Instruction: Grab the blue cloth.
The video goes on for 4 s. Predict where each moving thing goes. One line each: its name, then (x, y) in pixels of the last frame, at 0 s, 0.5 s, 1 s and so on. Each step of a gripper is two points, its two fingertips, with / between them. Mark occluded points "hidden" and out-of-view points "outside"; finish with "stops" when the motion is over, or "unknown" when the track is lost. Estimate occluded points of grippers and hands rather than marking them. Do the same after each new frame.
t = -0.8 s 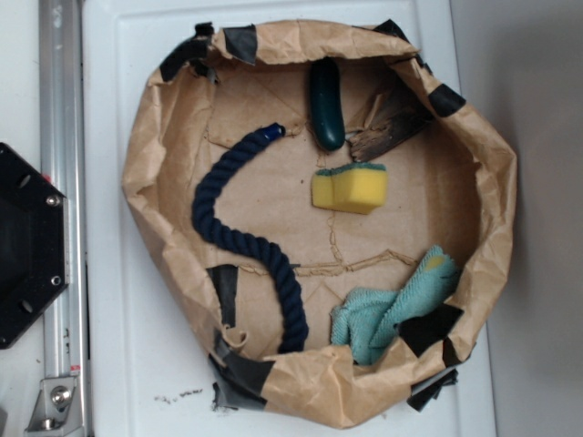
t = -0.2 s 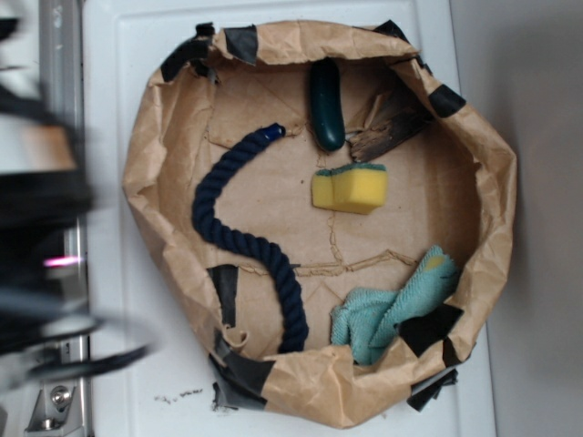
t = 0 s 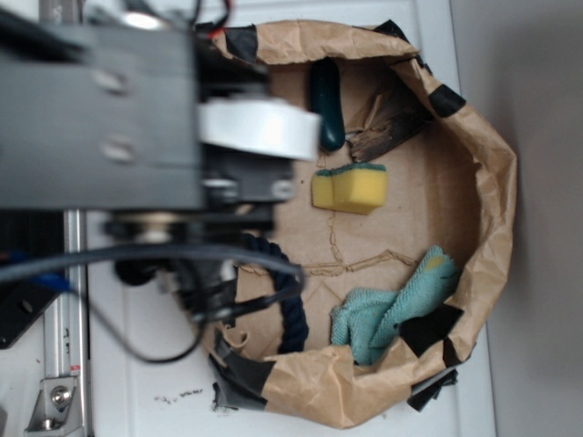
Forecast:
light blue cloth: (393, 308) (393, 308) (393, 308) (393, 308) (393, 308) (393, 312) (403, 313) (399, 282) (396, 251)
black robot gripper: (253, 91)/(221, 269) (306, 111)/(262, 269) (350, 140)/(301, 279) (382, 184)/(339, 302) (381, 231)/(344, 328) (388, 265)/(357, 342) (399, 298)/(390, 321) (393, 268)/(385, 291) (387, 238)/(379, 261)

